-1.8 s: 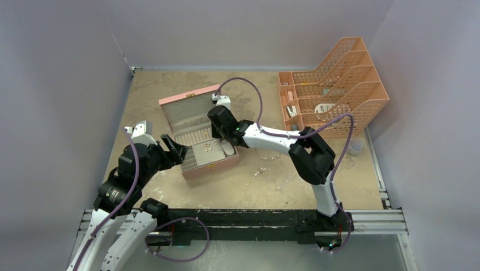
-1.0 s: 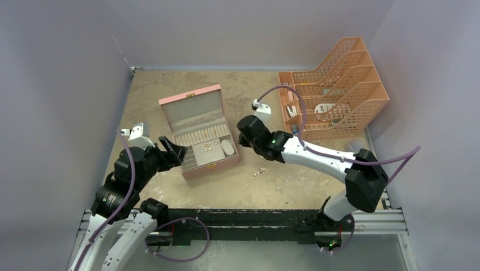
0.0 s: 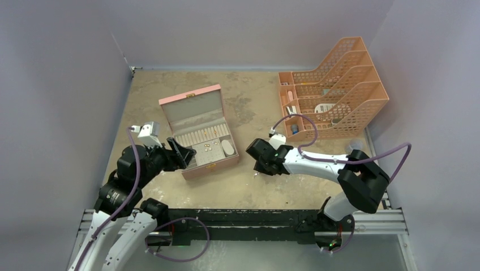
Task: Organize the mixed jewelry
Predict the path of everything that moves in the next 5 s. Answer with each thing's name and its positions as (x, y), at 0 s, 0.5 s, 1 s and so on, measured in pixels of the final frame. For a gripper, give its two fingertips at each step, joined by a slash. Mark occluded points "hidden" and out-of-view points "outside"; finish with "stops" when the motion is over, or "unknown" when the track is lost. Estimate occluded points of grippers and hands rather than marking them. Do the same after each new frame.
robot's right gripper: (259, 167)/(264, 168) (254, 165)/(258, 166) (256, 171)/(260, 172) (254, 170)/(258, 172) (255, 171)/(258, 172) (255, 172)/(258, 173) (256, 172)/(257, 173) (253, 168)/(254, 168) (254, 171)/(259, 173) (253, 174)/(256, 175) (254, 175)/(255, 175)

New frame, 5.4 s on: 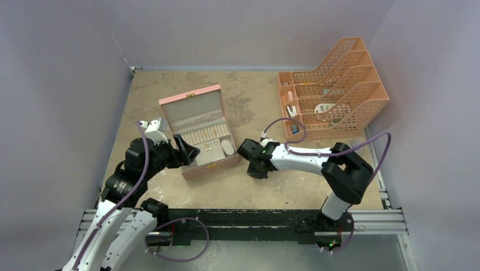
small gold earring: hidden hidden hidden hidden hidden (240, 160) (236, 147) (233, 142) (232, 140) stops
robot's left gripper: (184, 151)/(199, 150) (184, 151)/(199, 150) (184, 151)/(199, 150) (184, 151)/(199, 150) (184, 151)/(199, 150) (190, 153)/(204, 151) (210, 140)/(219, 144) (225, 129)/(230, 138) (232, 137)/(235, 145) stops
robot's right gripper: (253, 175)/(255, 176) (253, 175)/(255, 176) (253, 175)/(254, 175) (254, 175)/(254, 175) (251, 175)/(251, 175) (242, 159)/(242, 159) (240, 142)/(240, 142) (235, 139)/(235, 139) stops

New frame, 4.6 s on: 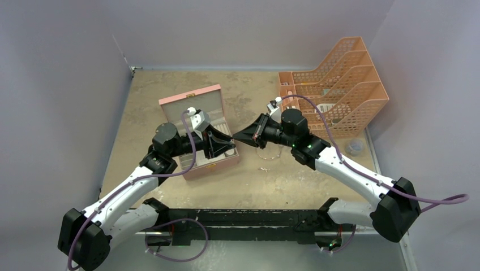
small gold earring: (232, 138) (232, 138) (232, 138) (232, 138) (231, 139) (222, 142) (206, 152) (202, 156) stops
robot's left gripper: (233, 139)/(235, 144) (234, 141)/(235, 143) (234, 138)/(236, 143) (235, 139)/(236, 140) (234, 141)/(234, 142) (222, 136)/(223, 136) (204, 151)/(205, 151) (199, 158)/(201, 158) stops
robot's right gripper: (234, 135)/(234, 135) (234, 135)/(234, 135) (234, 135)/(234, 135) (234, 135)/(234, 135) (233, 132)/(236, 136) (242, 127)/(246, 131) (250, 140)/(255, 144) (252, 142)/(256, 146) (252, 142)/(257, 145) (254, 142)/(258, 146) (256, 142)/(261, 145)

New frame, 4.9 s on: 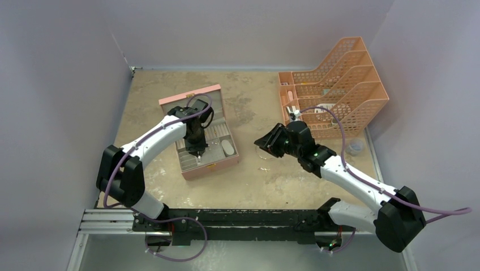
robot's left gripper: (198, 155)/(201, 155) (196, 154)/(202, 153) (182, 139)/(188, 137) (160, 146)/(170, 143) (160, 150)/(171, 146) stops
robot's right gripper: (256, 142)/(260, 145) (257, 134)/(263, 137) (223, 142)/(233, 141) (194, 159)/(202, 158) (196, 157)/(202, 157) (199, 151)/(203, 151) (198, 150)/(201, 150) (197, 151)/(200, 151) (199, 151)/(200, 151) (205, 145)/(205, 145) (201, 146)/(202, 146)

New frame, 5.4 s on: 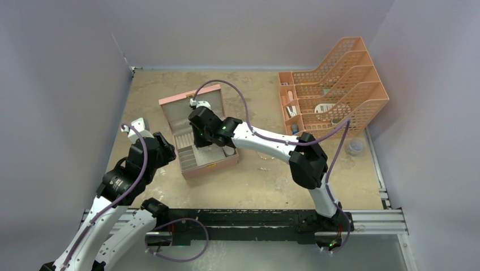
robot's right gripper: (196, 142)/(197, 142) (197, 143)/(197, 143) (209, 146)/(210, 146) (207, 152)/(208, 152) (200, 148)/(200, 148) (200, 149)/(200, 148) (198, 148)/(198, 147) stops

